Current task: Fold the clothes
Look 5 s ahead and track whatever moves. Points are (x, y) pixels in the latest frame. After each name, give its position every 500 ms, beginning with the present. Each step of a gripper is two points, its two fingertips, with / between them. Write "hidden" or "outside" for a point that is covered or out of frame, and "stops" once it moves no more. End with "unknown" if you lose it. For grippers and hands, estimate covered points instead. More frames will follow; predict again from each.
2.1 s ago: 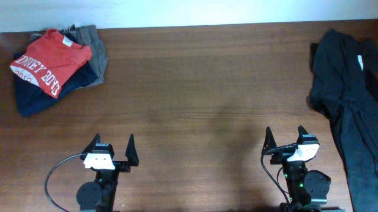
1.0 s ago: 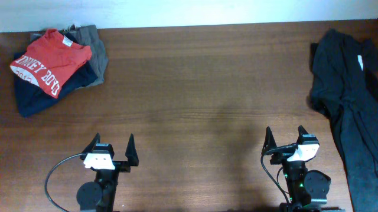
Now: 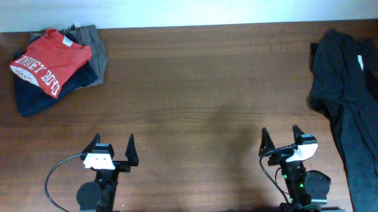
robot's right gripper: (265, 129)/(294, 126) (252, 136)/(277, 122) (275, 78)/(308, 73) (327, 51)/(356, 60) (316, 62)/(344, 68) (310, 68)/(333, 69) (309, 73)/(329, 74) (319, 74)/(323, 74) (320, 71)/(322, 72) (326, 58)/(328, 58) (334, 41)/(335, 41)

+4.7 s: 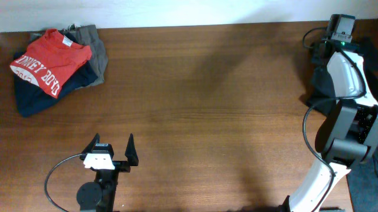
dark green Nike T-shirt: (350, 107) (344, 103) (338, 99) (338, 98) (338, 98) (338, 98) (338, 98) (336, 96) (313, 97) (265, 102) (259, 102)
black garment: (353, 110) (353, 110) (353, 110) hidden hidden hidden hidden hidden (350, 109) (344, 108) (341, 108)
robot's right gripper: (330, 55)/(330, 55) (335, 37)/(339, 38) (319, 49)/(330, 50) (335, 88)/(344, 96) (332, 91)/(342, 102) (327, 92)/(338, 105) (328, 97)/(329, 98) (337, 75)/(337, 75) (297, 53)/(297, 53) (176, 70)/(182, 70) (201, 73)/(222, 74)

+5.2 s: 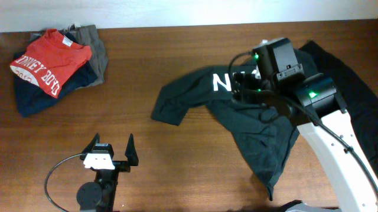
robot's left gripper: (98, 135)/(129, 135) (98, 135)/(129, 135) (98, 135)/(129, 135) (98, 135)/(129, 135) (98, 135)/(129, 135) (98, 135)/(129, 135) (98, 135)/(129, 135) (98, 135)/(129, 135) (98, 135)/(129, 135) (98, 133)/(129, 134) (113, 119)/(144, 132)
robot's right gripper: (232, 83)/(262, 85) (254, 126)/(291, 130) (260, 127)/(292, 134) (264, 122)/(292, 131) (260, 123)/(282, 128) (259, 125)/(276, 128) (266, 129)/(266, 129) (269, 119)/(269, 119) (249, 125)/(249, 125) (221, 140)/(221, 139) (221, 141)/(221, 141)

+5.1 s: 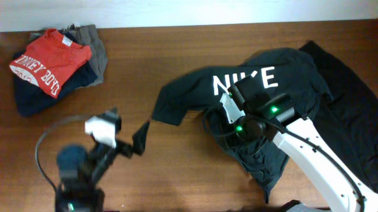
dark green Nike T-shirt: (258, 104) (258, 104) (258, 104) (258, 104) (258, 104) (258, 104) (258, 104) (258, 104) (258, 104) (234, 108) (198, 116)
robot's left gripper: (116, 111)/(146, 122) (143, 94)/(162, 98) (141, 106)/(164, 106) (142, 111)/(164, 111) (145, 111)/(166, 111) (144, 111)/(162, 111) (145, 111)/(164, 115) (150, 113)/(163, 116) (160, 114)/(160, 114) (146, 74)/(146, 74) (87, 76)/(87, 76)
robot's right gripper: (221, 141)/(221, 141) (221, 140)/(221, 140) (219, 138)/(220, 138) (219, 137)/(219, 137) (219, 137)/(219, 137) (219, 137)/(219, 137) (219, 137)/(219, 137) (219, 137)/(219, 137) (218, 135)/(218, 135) (228, 107)/(228, 107) (220, 104)/(220, 103)

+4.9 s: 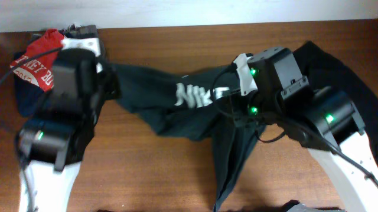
dark green Nike T-shirt: (204, 112) (174, 131) (177, 114) (175, 130) (185, 121) (194, 95) stops
black garment: (341, 108) (341, 108) (341, 108) (341, 108) (341, 108) (341, 108) (341, 108) (341, 108) (341, 109) (346, 112) (354, 115)
robot's left gripper: (99, 72)/(99, 72) (36, 102)/(36, 102) outside outside (47, 24)/(47, 24) (85, 21)/(113, 8) (88, 50)/(120, 42) (96, 65)/(129, 58) stops
robot's right gripper: (225, 102)/(226, 102) (256, 102)/(256, 101) (306, 84)/(306, 84) (356, 75)/(356, 75) (312, 42)/(313, 42) (255, 16)/(287, 23) (263, 42)/(294, 46) (306, 63)/(306, 63) (289, 77)/(289, 77) (303, 83)/(303, 83) (346, 98)/(346, 98)

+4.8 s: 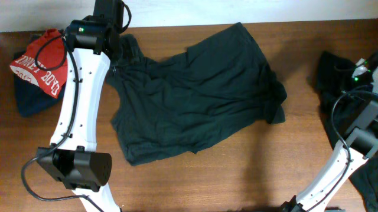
robot's left gripper: (98, 66)/(130, 58) (98, 63)/(131, 55) (76, 69)/(114, 57) (66, 115)/(107, 100) (109, 168)/(139, 153) (126, 183)/(152, 167) (132, 176)/(155, 159) (133, 167)/(156, 152) (127, 164)/(151, 150) (134, 160)/(145, 154) (136, 159)/(142, 155)
robot's right gripper: (338, 96)/(338, 96) (342, 73)/(360, 85) (330, 27)/(357, 40) (295, 59)/(331, 64) (272, 97)/(301, 104) (268, 101)/(296, 108) (268, 101)/(296, 108) (268, 101)/(296, 108) (267, 100)/(294, 107) (270, 101)/(290, 106) (265, 113)/(285, 121)

